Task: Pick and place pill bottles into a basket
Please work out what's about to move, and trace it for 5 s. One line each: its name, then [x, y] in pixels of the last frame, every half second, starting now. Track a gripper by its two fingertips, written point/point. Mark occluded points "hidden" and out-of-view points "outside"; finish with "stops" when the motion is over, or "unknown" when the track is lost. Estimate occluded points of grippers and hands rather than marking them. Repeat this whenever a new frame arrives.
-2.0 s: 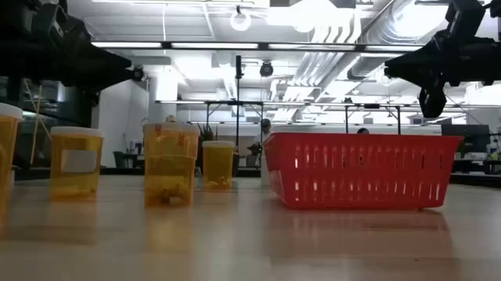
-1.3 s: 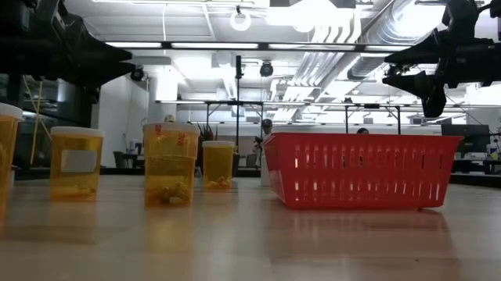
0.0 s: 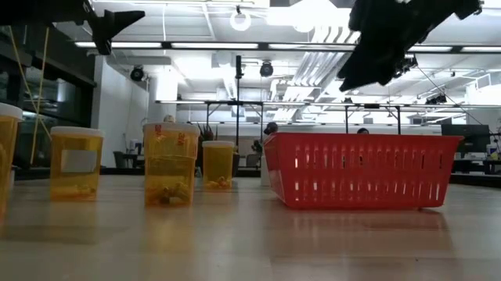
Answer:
robot's left gripper: [145, 14]/outside [152, 25]/outside [156, 33]/outside [157, 32]/outside [157, 33]/outside [156, 35]/[150, 2] [156, 35]/[150, 2] [156, 36]/[151, 3] [156, 36]/[151, 4] [156, 37]/[151, 4] [156, 40]/[152, 8]
robot's right gripper: [337, 80]/[338, 92] [324, 112]/[326, 120] [325, 143]/[324, 145] [325, 160]/[325, 162] [323, 160]/[325, 161] [320, 158]/[323, 160] [320, 157]/[323, 159] [322, 158]/[325, 160] [336, 166]/[338, 167] [335, 166]/[337, 167] [330, 141]/[332, 145]

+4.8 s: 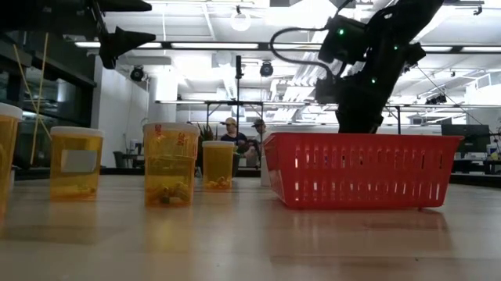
white pill bottle: hidden [337, 123] [337, 107] [333, 85] [340, 81] [357, 93] [370, 107] [369, 131] [370, 156] [371, 165] [371, 165]
robot's right gripper: [334, 161]/[336, 163] [330, 114]/[331, 122] [331, 95]/[330, 107] [328, 76]/[326, 89] [335, 70]/[332, 85] [343, 69]/[339, 85] [369, 110]/[358, 121] [363, 134]/[353, 140] [367, 145]/[354, 149] [369, 161]/[356, 164] [377, 156]/[358, 164]

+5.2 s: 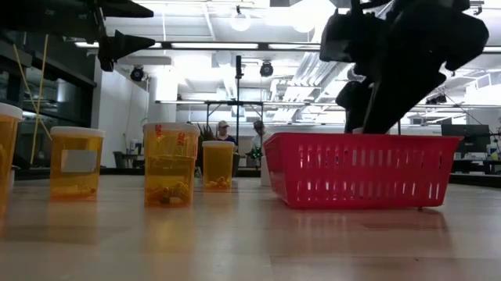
white pill bottle: [273, 160] [273, 160] [273, 160] [273, 160] [273, 160] [273, 160] [273, 160] [273, 160] [273, 160] [276, 126] [301, 86]
robot's right gripper: [364, 141]/[346, 151] [320, 104]/[315, 115] [264, 104]/[279, 112] [261, 127]/[274, 135] [265, 136]/[264, 136] [267, 157]/[267, 155] [271, 166]/[269, 165] [269, 167]/[267, 166] [267, 166]/[268, 166] [271, 119]/[273, 124] [296, 83]/[292, 94]

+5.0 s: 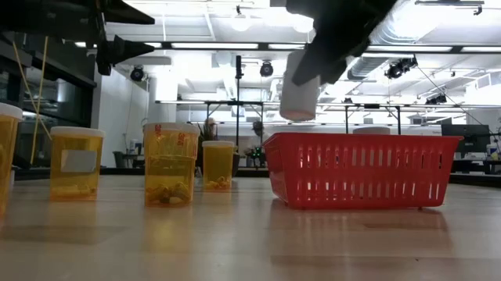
white pill bottle: [301, 86] [318, 117] [325, 149] [324, 156] [325, 163] [328, 164] stops
robot's left gripper: [155, 48]/[155, 19] [155, 48]/[155, 19] [155, 48]/[155, 19] [155, 48]/[155, 19] [155, 48]/[155, 19] [155, 48]/[155, 18] [155, 48]/[155, 18] [155, 48]/[155, 18] [172, 50]/[169, 19] [210, 44]/[211, 17] [234, 45]/[239, 23]
robot's right gripper: [296, 83]/[292, 94] [323, 118]/[315, 124] [324, 149]/[315, 151] [321, 152]/[312, 155] [322, 152]/[312, 155] [328, 150]/[316, 156] [318, 117]/[310, 132] [247, 61]/[253, 83] [288, 5]/[290, 23] [336, 35]/[338, 46] [340, 47]/[342, 56]

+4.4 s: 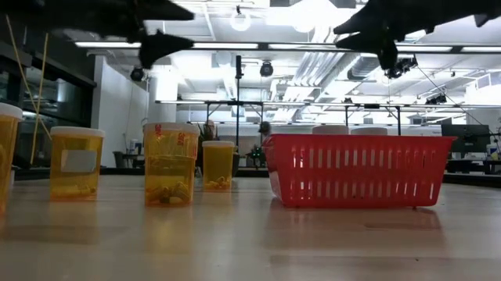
robot's left gripper: [199, 42]/[198, 12] [232, 51]/[237, 29] [236, 42]/[244, 23] [237, 55]/[231, 35] [237, 112]/[227, 101] [234, 127]/[223, 121] [230, 146]/[217, 144] [232, 160]/[217, 161] [235, 164]/[222, 167] [234, 168]/[221, 171] [232, 168]/[219, 172]
robot's right gripper: [333, 33]/[335, 44] [340, 45]/[341, 54] [340, 47]/[342, 56] [340, 49]/[343, 58] [342, 55]/[345, 63] [343, 58]/[346, 65] [343, 60]/[346, 66] stops

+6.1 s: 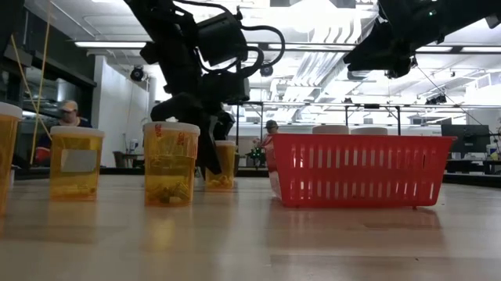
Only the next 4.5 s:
amber pill bottle with white cap: [220, 165] [245, 134] [277, 86] [287, 92] [289, 98] [290, 105] [291, 116] [290, 137] [290, 161] [290, 165]
red plastic basket: [358, 170] [358, 170] [358, 170] [358, 170] [358, 170] [358, 170] [357, 170] [353, 170] [341, 170] [339, 170]
robot's left gripper: [232, 168]/[222, 171] [258, 135]/[254, 134] [284, 92]/[281, 84] [298, 105]/[296, 97] [303, 117]/[302, 109] [301, 118]/[298, 109] [299, 121]/[293, 114] [299, 149]/[292, 146] [300, 154]/[292, 152] [296, 110]/[293, 108]
robot's right gripper: [344, 62]/[347, 68] [346, 66]/[349, 72] [348, 71]/[353, 75] [349, 72]/[353, 76] stops

